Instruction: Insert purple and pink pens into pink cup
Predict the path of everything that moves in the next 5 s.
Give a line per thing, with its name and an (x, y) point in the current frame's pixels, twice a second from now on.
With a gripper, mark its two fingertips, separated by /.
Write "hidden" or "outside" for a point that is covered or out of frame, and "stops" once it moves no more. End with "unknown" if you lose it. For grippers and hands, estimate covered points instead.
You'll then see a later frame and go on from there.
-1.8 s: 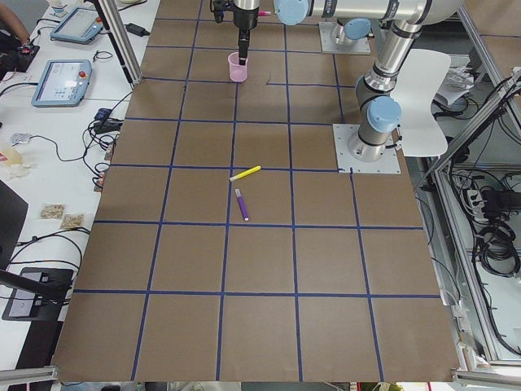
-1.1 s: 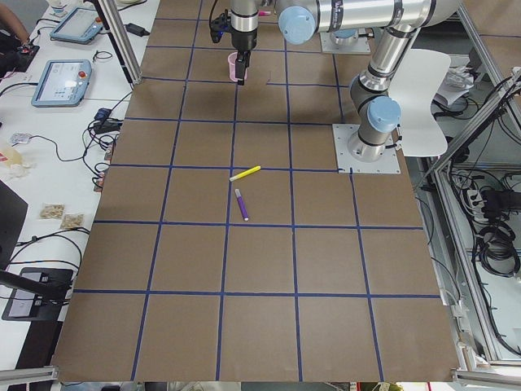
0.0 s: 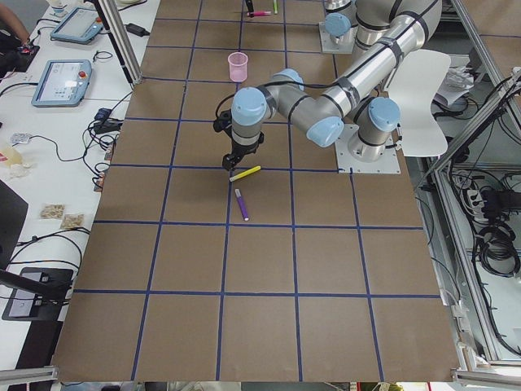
purple pen: (242, 204) hidden hidden hidden hidden hidden hidden (234, 178) (235, 152) (236, 115) (237, 79)
pink pen: (259, 14) (258, 11) (256, 9) (244, 5) (234, 9) (229, 24) (223, 39) (226, 47) (229, 53) (233, 58) (236, 63)
robot's left gripper: (233, 168)/(252, 151) (226, 191)/(248, 182) (227, 211)/(248, 202) (232, 212)/(252, 203) (237, 210)/(247, 206) (239, 210)/(244, 207) (241, 209)/(242, 208) (233, 194)/(235, 193) (231, 152)/(233, 152) (234, 113)/(236, 112) (237, 82)/(239, 82)
robot's right gripper: (253, 18)/(251, 10) (253, 17)/(252, 12) (249, 12)/(249, 11) (236, 2)/outside (225, 5)/(225, 4) (216, 12)/(215, 11) (214, 33)/(214, 32) (218, 43)/(218, 41) (222, 48)/(222, 46) (224, 50)/(224, 46) (218, 41)/(218, 32)

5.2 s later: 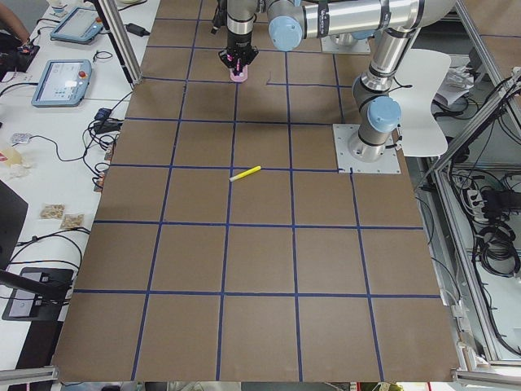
purple pen: (238, 68) (239, 60) (241, 53) (242, 56) (242, 61) (241, 63) stops
robot's left gripper: (237, 75)/(239, 74) (233, 55)/(235, 54) (241, 51)/(242, 52) (244, 58)/(246, 59) (245, 61)/(246, 61) (239, 59)/(246, 61) (231, 47)/(249, 51) (218, 37)/(238, 41) (224, 45)/(242, 44) (238, 62)/(247, 51) (244, 69)/(246, 55)
robot's right gripper: (213, 34)/(215, 25) (217, 11)/(220, 2) (232, 5)/outside (235, 5)/outside (234, 4)/outside (234, 2)/outside (234, 2)/outside (234, 1)/outside outside stops

